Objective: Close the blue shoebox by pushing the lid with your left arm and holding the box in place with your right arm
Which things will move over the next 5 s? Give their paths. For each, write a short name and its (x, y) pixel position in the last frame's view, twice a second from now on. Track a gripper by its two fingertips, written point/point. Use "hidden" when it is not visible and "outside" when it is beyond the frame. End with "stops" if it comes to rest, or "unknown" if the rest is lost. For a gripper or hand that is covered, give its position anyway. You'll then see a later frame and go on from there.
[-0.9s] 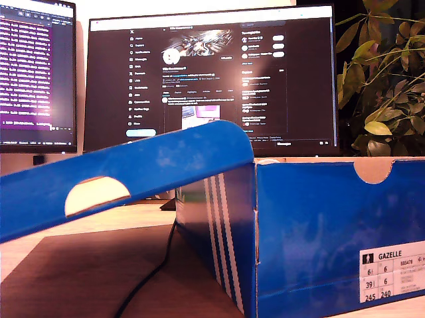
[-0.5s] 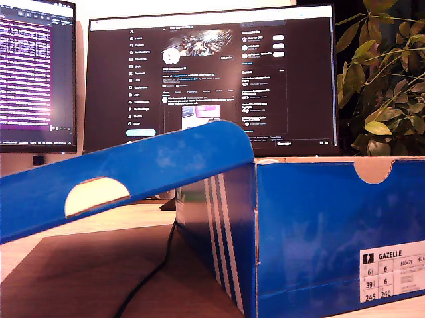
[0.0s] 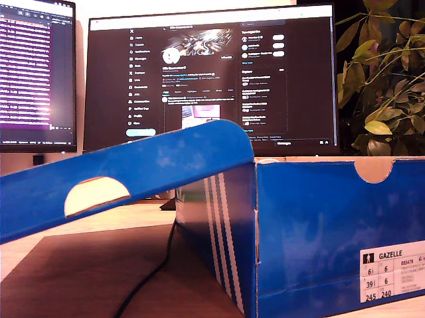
blue shoebox lid: (120, 179) (120, 179) (120, 179) (120, 177) (129, 122) (175, 74) (224, 68) (254, 67) (293, 122) (315, 161) (315, 167)
left gripper: outside outside outside outside (33, 165)/(26, 138) (105, 64)/(92, 51) (176, 19)/(169, 15) (210, 1)/(203, 0) (205, 20)/(199, 17) outside outside
right gripper: outside outside outside (371, 176)/(385, 182) (367, 175)/(381, 180) (361, 157)/(374, 164) (358, 97)/(366, 101) (352, 62)/(358, 65) (341, 50)/(346, 54) (337, 55)/(344, 60) (339, 68)/(350, 73)

